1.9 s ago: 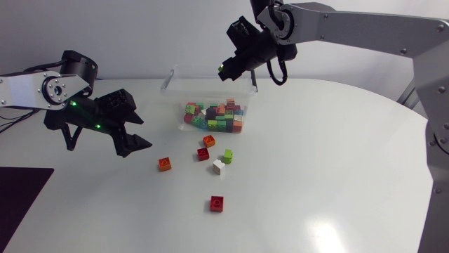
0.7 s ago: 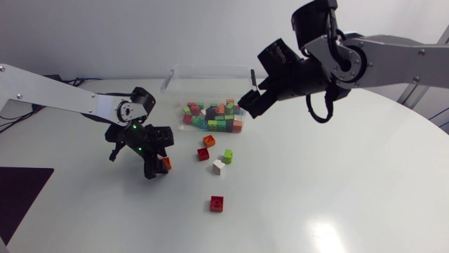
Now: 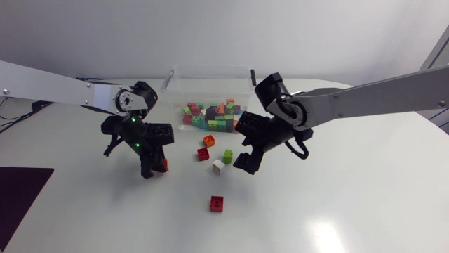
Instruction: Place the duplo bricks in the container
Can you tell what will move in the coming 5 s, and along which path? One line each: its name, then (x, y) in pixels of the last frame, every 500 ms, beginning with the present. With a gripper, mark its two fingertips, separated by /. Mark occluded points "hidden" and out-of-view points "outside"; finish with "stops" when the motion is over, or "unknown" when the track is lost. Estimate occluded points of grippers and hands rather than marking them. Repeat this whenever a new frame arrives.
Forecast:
orange duplo brick: (163, 166) (168, 126) (173, 97) (180, 86) (187, 74) (194, 83) (199, 117) stops
lime green duplo brick: (228, 156) (228, 156) (228, 156) hidden hidden hidden hidden hidden hidden (229, 87) (229, 110)
robot's left gripper: (164, 165)/(164, 174) (168, 123)/(170, 132) (174, 84)/(178, 93) (183, 77)/(187, 84) (193, 65)/(199, 70) (181, 60)/(198, 71) (158, 87)/(174, 106) (179, 127)/(189, 150) (189, 143)/(197, 165) (197, 139)/(206, 160) (205, 147)/(211, 161)
robot's right gripper: (234, 170)/(244, 147) (229, 166)/(236, 145) (227, 164)/(232, 146) (225, 164)/(227, 157) (235, 140)/(237, 132) (230, 109)/(233, 101) (220, 85)/(226, 79) (220, 74)/(226, 69) (217, 59)/(223, 54) (217, 63)/(236, 54) (217, 114)/(237, 100)

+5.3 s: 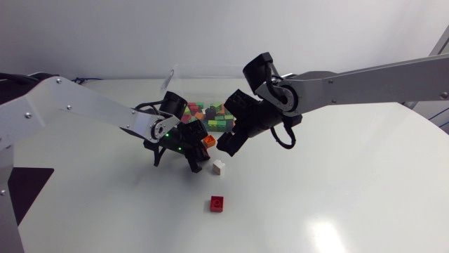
red duplo brick: (203, 153) (187, 132) (172, 110) (172, 84) hidden (195, 110) stops
white duplo brick: (219, 167) (219, 167) (219, 168) (225, 162) (236, 144) (243, 116) hidden hidden (217, 116) stops
robot's left gripper: (206, 153)/(209, 161) (187, 136)/(191, 145) (174, 113)/(179, 121) (174, 76)/(180, 82) (191, 71)/(198, 76) (187, 67)/(205, 77) (175, 83)/(193, 103) (190, 118)/(207, 138) (198, 134)/(214, 151) (191, 136)/(207, 151) (197, 137)/(211, 151)
robot's right gripper: (217, 151)/(234, 134) (214, 175)/(229, 156) (214, 174)/(223, 164) (221, 172)/(225, 168) (232, 151)/(236, 146) (240, 123)/(245, 119) (234, 82)/(240, 79) (230, 77)/(235, 74) (220, 77)/(237, 70) (234, 84)/(256, 73) (245, 141)/(265, 124)

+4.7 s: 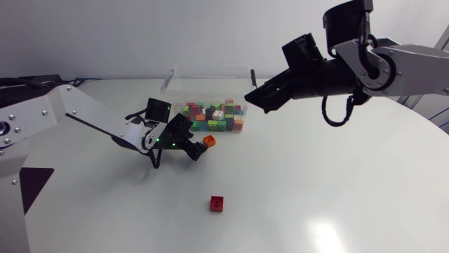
orange duplo brick: (209, 141) (209, 141) (211, 142) (199, 140) (186, 133) (174, 125) (172, 101) (174, 87) (176, 84) (178, 82) (186, 73)
red duplo brick: (217, 204) (217, 204) (217, 204) (217, 204) (217, 204) (217, 204) (216, 205) hidden (215, 209) hidden (234, 178)
robot's left gripper: (193, 137)/(208, 151) (200, 137)/(214, 150) (210, 142)/(216, 149) (200, 141)/(204, 147) (177, 126)/(183, 133) (173, 126)/(179, 133) (171, 103)/(177, 110) (175, 90)/(181, 96) (176, 86)/(182, 93) (176, 86)/(182, 93) (187, 73)/(193, 78)
robot's right gripper: (243, 102)/(265, 89) (239, 165)/(255, 142) (227, 206)/(233, 177) (220, 211)/(223, 183) (219, 215)/(221, 187) (211, 217)/(213, 186) (213, 223)/(216, 193) (213, 227)/(213, 205) (215, 224)/(216, 205) (222, 219)/(222, 208) (238, 191)/(239, 179)

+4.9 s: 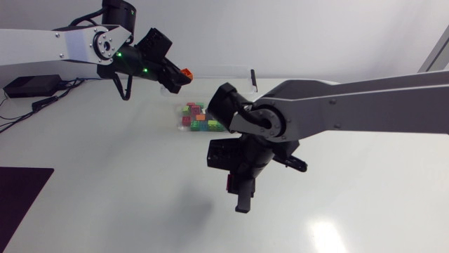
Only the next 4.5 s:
orange duplo brick: (185, 75) (188, 66) (191, 83) (194, 101) stops
red duplo brick: (234, 183) (238, 161) (233, 117) (228, 72) (232, 87) (237, 111) stops
robot's left gripper: (185, 78)/(191, 83) (187, 68)/(195, 74) (169, 56)/(191, 66) (139, 49)/(165, 61) (119, 57)/(148, 69) (99, 62)/(132, 75) (74, 74)/(111, 86) (59, 85)/(99, 99) (43, 104)/(87, 118) (45, 132)/(88, 140)
robot's right gripper: (234, 195)/(236, 183) (238, 175)/(240, 164) (235, 112)/(240, 102) (226, 73)/(233, 67) (225, 70)/(232, 65) (217, 76)/(237, 63) (284, 50)/(318, 35) (346, 65)/(393, 53) (391, 102)/(447, 94) (372, 137)/(421, 133)

